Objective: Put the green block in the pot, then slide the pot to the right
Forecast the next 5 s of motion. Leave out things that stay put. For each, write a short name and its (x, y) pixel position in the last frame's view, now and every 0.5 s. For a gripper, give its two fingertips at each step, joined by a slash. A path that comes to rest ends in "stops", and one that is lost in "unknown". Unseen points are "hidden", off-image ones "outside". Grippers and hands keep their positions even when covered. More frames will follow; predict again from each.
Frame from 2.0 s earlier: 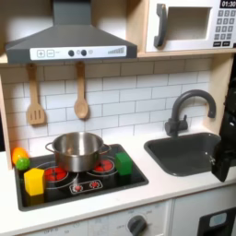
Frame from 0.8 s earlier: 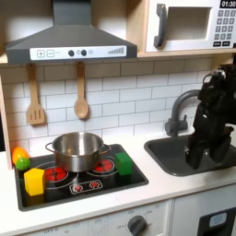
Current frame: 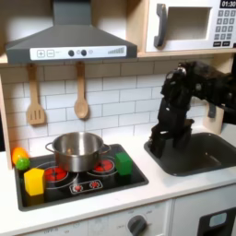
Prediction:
green block: (124, 164) (124, 164) (124, 164) (124, 164) (124, 164) (124, 164) (124, 164) (124, 164) (124, 164) (126, 164) (126, 159)
gripper: (156, 154)/(174, 149) (140, 150)/(157, 144) (128, 149)/(145, 143) (122, 151)/(138, 146) (120, 156)/(136, 151) (118, 159)/(134, 155) (114, 164)/(130, 160) (113, 170)/(130, 165) (113, 172)/(129, 168) (118, 172)/(127, 169) (121, 173)/(129, 170)

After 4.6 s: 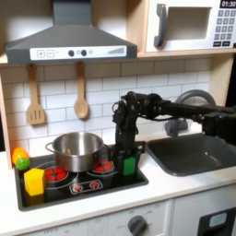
green block: (127, 164) (126, 158) (125, 153) (112, 136) (97, 128) (89, 130) (84, 132) (78, 152) (73, 154) (73, 155) (83, 155)
steel pot: (78, 152) (78, 152) (78, 152) (78, 152) (78, 152) (78, 152) (78, 152) (78, 152) (78, 152) (80, 152) (89, 152)
gripper: (119, 171)/(128, 169) (121, 172)/(130, 170) (117, 158)/(126, 156) (103, 137)/(112, 134) (86, 134)/(95, 131) (80, 137)/(89, 135) (74, 137)/(83, 134) (70, 141)/(86, 136) (71, 148)/(88, 143) (74, 157)/(90, 151) (86, 156)/(102, 150)

